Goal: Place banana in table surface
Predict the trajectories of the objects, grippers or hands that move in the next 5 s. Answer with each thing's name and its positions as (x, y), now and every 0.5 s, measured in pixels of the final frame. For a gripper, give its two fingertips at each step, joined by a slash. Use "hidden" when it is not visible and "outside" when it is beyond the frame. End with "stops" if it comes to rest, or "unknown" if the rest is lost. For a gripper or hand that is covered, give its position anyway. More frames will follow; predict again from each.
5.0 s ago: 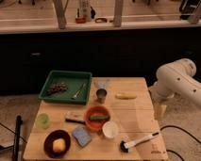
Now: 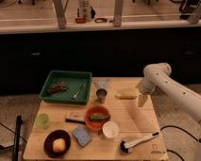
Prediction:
robot's right gripper: (140, 107)/(137, 90) (140, 107)/(137, 90) (139, 107)/(137, 90) (139, 107)/(137, 91) (139, 107)/(137, 91) (140, 108)/(137, 91) (140, 108)/(137, 91) (138, 107)/(135, 91) (134, 106)/(131, 90) (129, 103)/(126, 92) (129, 97)/(128, 96)

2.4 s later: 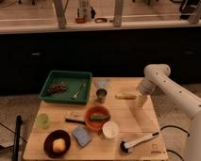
yellow banana: (126, 96) (126, 96) (126, 96) (126, 96) (126, 96) (127, 96) (127, 98) (127, 100) (127, 102) (127, 104) (127, 106)
robot's right gripper: (140, 108)/(137, 91) (140, 108)/(137, 91) (139, 107)/(136, 91) (135, 106)/(132, 90) (130, 104)/(126, 91) (128, 98)/(128, 96) (130, 91)/(130, 90) (130, 85)/(130, 84) (131, 84)/(131, 83) (132, 92)/(131, 91) (132, 98)/(131, 97)

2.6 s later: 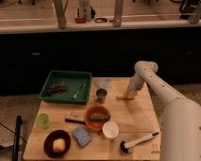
yellow banana: (127, 96) (127, 98) (127, 100) (127, 102) (127, 104) (127, 106) (126, 108) (126, 110) (126, 112) (126, 114) (126, 116)
robot's right gripper: (129, 97)/(128, 96) (130, 90)/(130, 89) (130, 84)/(129, 83) (132, 86)/(131, 85) (132, 93)/(132, 92) (132, 99)/(131, 98) (131, 105)/(130, 104) (128, 109)/(127, 108) (128, 113)/(127, 112) (128, 114)/(128, 113) (129, 117)/(127, 113)

